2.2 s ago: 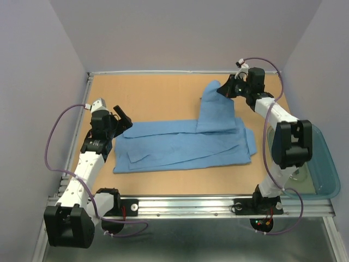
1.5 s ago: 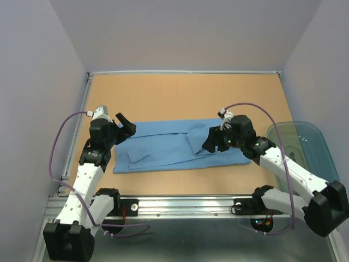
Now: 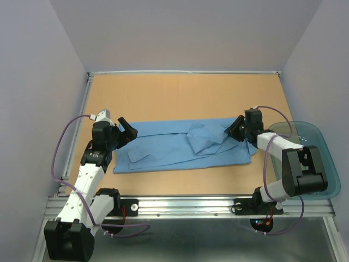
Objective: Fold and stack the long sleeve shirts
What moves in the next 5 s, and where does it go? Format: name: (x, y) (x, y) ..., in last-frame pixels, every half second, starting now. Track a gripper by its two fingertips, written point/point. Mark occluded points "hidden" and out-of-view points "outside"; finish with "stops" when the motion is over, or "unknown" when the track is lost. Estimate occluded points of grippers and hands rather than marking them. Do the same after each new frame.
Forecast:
robot's left gripper: (122, 139)/(136, 131) (122, 139)/(136, 131) (122, 140)/(136, 132) (123, 141)/(137, 133) (123, 141)/(137, 133) (123, 141)/(137, 133) (123, 141)/(137, 133) (124, 141)/(138, 133) (126, 142)/(139, 134) (127, 143)/(140, 135) (140, 149)/(152, 139)
robot's right gripper: (226, 131)/(229, 134) (226, 131)/(228, 133) (223, 128)/(227, 131) (219, 123)/(223, 125) (222, 135)/(229, 138) (225, 125)/(232, 127) (222, 124)/(228, 126) (221, 129)/(221, 129) (189, 130)/(189, 130) (153, 144)/(153, 144) (154, 146)/(154, 146)

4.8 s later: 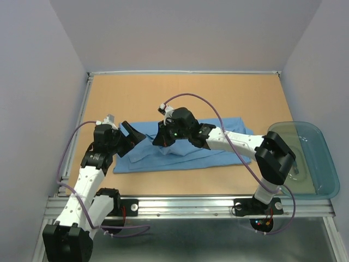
robot's left gripper: (134, 146)/(145, 136) (143, 149)/(154, 139) (146, 149)/(154, 141) (147, 140)/(147, 140) (143, 125)/(143, 125) (150, 112)/(150, 112) (164, 101)/(164, 101) (159, 134)/(160, 137) (150, 128)/(159, 136) (146, 144)/(155, 137) (139, 140)/(148, 132)
robot's right gripper: (152, 144)/(152, 144) (154, 147)/(154, 147) (152, 151)/(152, 151) (152, 151)/(160, 145) (194, 113)/(206, 113) (210, 122)/(220, 127) (215, 119)/(225, 124) (215, 120)/(225, 125) (207, 129)/(217, 131) (180, 151)/(188, 146) (161, 164)/(168, 158)

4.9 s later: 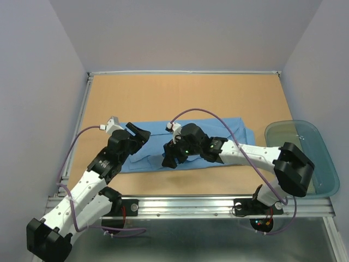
robot's left gripper: (140, 140)/(149, 132) (134, 138)/(143, 130) (133, 136)/(141, 127) (144, 144)/(152, 135) (153, 144)/(160, 135) (154, 143)/(161, 134) (153, 146)/(158, 135) (157, 148)/(161, 137) (161, 139)/(161, 139) (152, 124)/(152, 124) (151, 121)/(151, 121)
robot's right gripper: (162, 164)/(169, 157) (158, 155)/(158, 155) (165, 134)/(165, 134) (174, 144)/(174, 144) (172, 140)/(172, 140) (172, 138)/(172, 138) (172, 137)/(172, 137) (171, 136)/(171, 136) (171, 135)/(171, 135) (173, 137)/(179, 143) (195, 124)/(206, 126)

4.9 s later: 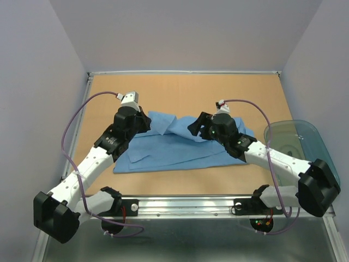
robot's left gripper: (150, 120)/(150, 120) (156, 133)/(156, 133) (148, 139)/(161, 139) (158, 146)/(171, 148) (149, 149)/(162, 147) (153, 150)/(166, 147) (147, 153)/(158, 149) (150, 151)/(152, 150) (160, 139)/(160, 139) (175, 165)/(175, 165) (185, 184)/(185, 184)
robot's right gripper: (190, 126)/(200, 128) (198, 131)/(210, 128) (199, 131)/(210, 128) (200, 131)/(212, 128) (200, 132)/(212, 129) (200, 133)/(212, 130) (200, 133)/(212, 130) (200, 133)/(212, 130) (205, 128)/(218, 125) (210, 122)/(218, 121) (205, 124)/(212, 123)

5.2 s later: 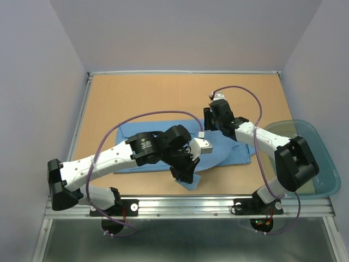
robot's left gripper: (192, 182)/(192, 182) (196, 149)/(196, 149) (163, 139)/(163, 139) (151, 138)/(151, 138) (136, 131)/(149, 128) (148, 138)/(161, 137) (151, 141)/(164, 142) (150, 142)/(155, 143) (152, 134)/(152, 134) (140, 142)/(140, 142) (134, 147)/(134, 147)
robot's right gripper: (206, 123)/(213, 122) (217, 110)/(227, 110) (217, 116)/(228, 116) (214, 118)/(225, 117) (211, 122)/(222, 121) (212, 127)/(223, 125) (212, 127)/(223, 125) (212, 127)/(223, 126) (213, 129)/(224, 128) stops

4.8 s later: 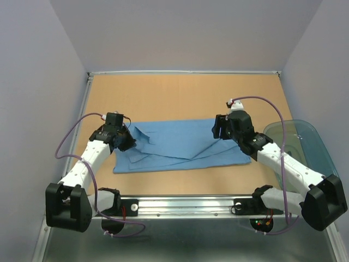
blue long sleeve shirt: (184, 144) (184, 144) (184, 144) (184, 144) (183, 144) (181, 143) (179, 142) (178, 140) (180, 136) (183, 131) (186, 126)
robot's left gripper: (135, 145)/(135, 145) (126, 150)/(129, 148) (118, 136)/(129, 128) (140, 142)/(147, 136) (138, 144)/(145, 136) (135, 112)/(150, 109) (138, 131)/(152, 129) (140, 141)/(153, 137) (152, 138)/(166, 135) (148, 149)/(158, 147) (156, 151)/(165, 149)
robot's right gripper: (213, 128)/(224, 128) (214, 129)/(224, 129) (212, 131)/(222, 130) (190, 140)/(196, 141) (222, 130)/(228, 134) (220, 127)/(229, 131) (219, 143)/(228, 146) (210, 112)/(219, 113) (203, 100)/(214, 100) (198, 128)/(206, 129) (199, 119)/(204, 120)

